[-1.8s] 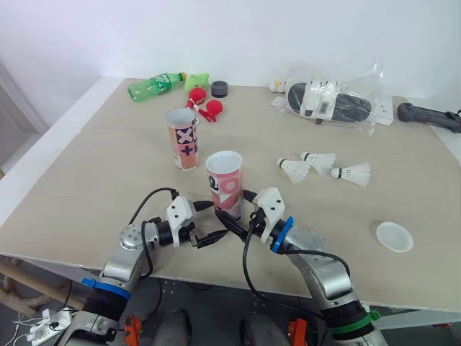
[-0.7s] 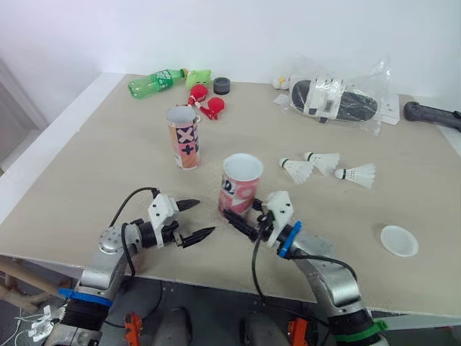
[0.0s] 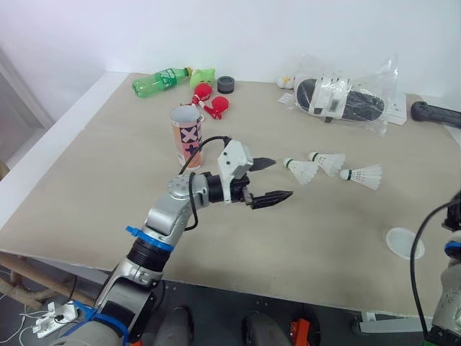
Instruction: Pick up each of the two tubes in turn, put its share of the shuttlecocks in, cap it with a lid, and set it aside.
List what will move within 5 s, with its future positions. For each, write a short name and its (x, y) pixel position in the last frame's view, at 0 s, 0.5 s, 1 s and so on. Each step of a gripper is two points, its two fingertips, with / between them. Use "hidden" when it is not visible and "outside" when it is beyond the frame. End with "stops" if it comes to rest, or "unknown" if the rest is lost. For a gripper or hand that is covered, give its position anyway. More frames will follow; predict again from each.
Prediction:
pink capped tube with circle pattern: hidden hidden hidden (456, 232) (458, 242) (457, 241) (457, 241) (457, 241) (456, 241) stops
pink tube with X pattern: (188, 137) (187, 138) (186, 138) (184, 139) (196, 136) (194, 136) (193, 134) (196, 134) (195, 141) (190, 171) (195, 184)
left gripper: (277, 161)/(293, 192) (287, 174)/(303, 208) (282, 176)/(298, 208) (251, 184)/(269, 210) (164, 170)/(193, 177) (170, 160)/(200, 167) (178, 152)/(207, 159) (183, 143)/(212, 149) (183, 148)/(206, 158) (181, 169)/(190, 194) (184, 183)/(191, 207)
right gripper: outside outside outside (460, 222)/(422, 221) (272, 185)/(251, 211) (255, 177)/(234, 201) (254, 177)/(233, 200) (255, 177)/(234, 201) (270, 175)/(246, 198) (311, 171)/(281, 182) (305, 168)/(280, 173)

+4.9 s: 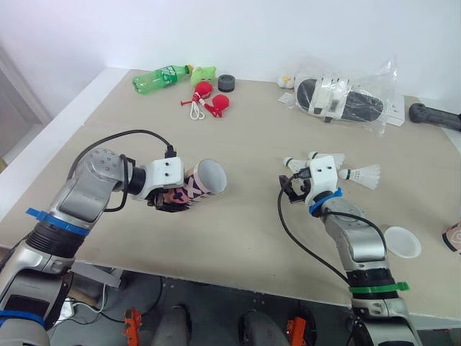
pink tube with X pattern: (194, 184) (198, 183) (200, 183) (202, 183) (204, 184) stops
white shuttlecock: (301, 169) (292, 164) (277, 163) (252, 169) (227, 175) hidden hidden hidden hidden hidden hidden
white shuttlecock: (362, 176) (363, 176) (365, 176) (367, 178) (368, 179) stops
left gripper: (183, 183)/(190, 208) (186, 182)/(192, 206) (188, 181)/(194, 206) (190, 182)/(196, 206) (192, 182)/(197, 206) stops
right gripper: (308, 169)/(280, 176) (294, 161)/(277, 164) (276, 158)/(266, 162) (249, 162)/(242, 175) (223, 167)/(218, 187) (279, 169)/(265, 187) (334, 172)/(311, 186) (389, 175)/(358, 185) (380, 178)/(349, 190) (372, 179)/(341, 193) (366, 177)/(336, 191)

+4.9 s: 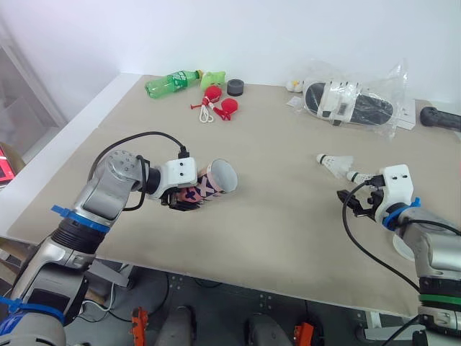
white shuttlecock: (370, 181) (370, 182) (369, 183) (368, 183) (355, 167) (284, 165) (237, 172) hidden hidden hidden hidden
white plastic lid: (411, 245) (411, 245) (411, 245) (411, 245) (411, 245) hidden hidden (418, 251) (420, 251) hidden (417, 249)
right gripper: (367, 178)/(337, 192) (362, 175)/(332, 187) (356, 175)/(336, 185) (354, 177)/(344, 182) (343, 164)/(337, 169) (277, 167)/(273, 173) (233, 165)/(228, 184) (289, 133)/(268, 159) (349, 149)/(320, 164) (350, 167)/(322, 177) (339, 160)/(310, 165)

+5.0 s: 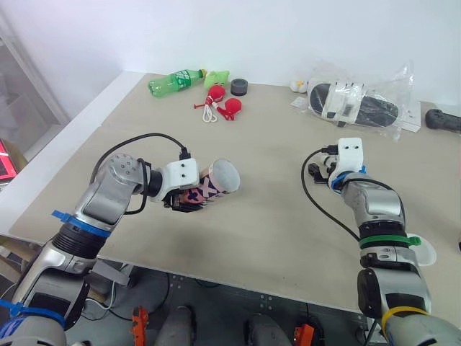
pink tube with X pattern: (209, 185) (208, 185) (208, 185) (209, 185) (210, 185) (210, 185) (208, 185) (206, 185) (208, 185) (217, 183) (229, 184)
white shuttlecock: (340, 167) (324, 161) (273, 149) (246, 164) (229, 173) (227, 174) (223, 176) (221, 176) (224, 175) (231, 171) (240, 170)
white plastic lid: (417, 249) (416, 249) (416, 249) hidden hidden hidden (416, 248) hidden hidden (428, 258) (425, 255)
left gripper: (196, 184)/(203, 208) (195, 184)/(203, 208) (196, 184)/(203, 208) (197, 184)/(204, 208) (197, 184)/(205, 208) (197, 184)/(205, 208) (196, 184)/(203, 208) (194, 184)/(202, 208) (196, 184)/(203, 208) (206, 182)/(213, 206) (221, 183)/(231, 207)
right gripper: (339, 160)/(310, 165) (319, 157)/(311, 161) (266, 154)/(262, 161) (242, 161)/(240, 178) (225, 168)/(224, 187) (218, 174)/(217, 185) (210, 180)/(209, 184) (213, 177)/(212, 180) (226, 169)/(226, 173) (256, 165)/(257, 169) (309, 175)/(310, 186)

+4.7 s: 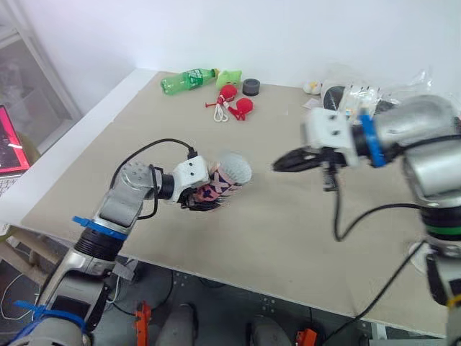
pink tube with X pattern: (222, 182) (234, 185) (247, 189) (252, 190) (253, 190) (253, 190) (254, 189) (257, 188) (264, 189) stops
white shuttlecock: (235, 169) (243, 171) (252, 173) (255, 174) (256, 174) (256, 174) (258, 174) (262, 173) (274, 176) (275, 174) hidden
white plastic lid: (428, 258) (423, 253) (418, 248) (416, 247) (416, 247) (416, 248) (393, 226) (351, 186) (296, 158) (284, 167) (279, 171)
left gripper: (212, 181)/(220, 205) (227, 184)/(238, 208) (243, 188)/(256, 211) (249, 189)/(264, 212) (250, 189)/(264, 212) (250, 189)/(264, 212) (251, 188)/(265, 212) (254, 188)/(266, 211) stops
right gripper: (273, 165)/(273, 169) (333, 181)/(335, 197) (394, 197)/(397, 224) (416, 210)/(420, 241) (413, 220)/(415, 251) (411, 229)/(412, 247) (389, 208)/(389, 213) (347, 165)/(346, 171) (290, 136)/(290, 144) (276, 146)/(277, 152) (272, 152)/(273, 158)

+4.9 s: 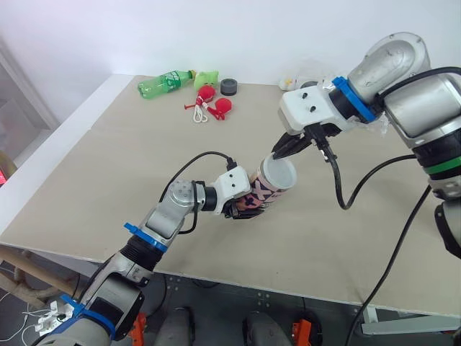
pink tube with X pattern: (264, 187) (264, 187) (263, 187) (263, 187) (262, 187) (259, 187) (258, 188) (258, 188) (249, 187) (240, 186) (237, 186)
white plastic lid: (279, 171) (279, 171) (276, 172) (276, 172) (274, 172) (270, 171) (268, 170) (267, 171) (253, 167) (242, 166) (238, 166)
left gripper: (257, 187)/(264, 210) (257, 187)/(264, 210) (256, 187)/(264, 210) (256, 187)/(264, 210) (256, 187)/(263, 210) (253, 187)/(261, 210) (252, 188)/(260, 210) (251, 188)/(260, 211) (243, 188)/(257, 211) (229, 193)/(244, 218) (192, 207)/(205, 231)
right gripper: (272, 151)/(273, 158) (272, 152)/(273, 159) (267, 151)/(275, 166) (265, 147)/(275, 166) (264, 165)/(266, 170) (258, 168)/(260, 172) (260, 166)/(262, 170) (267, 162)/(268, 169) (270, 152)/(264, 172) (282, 190)/(261, 215) (251, 195)/(230, 217)

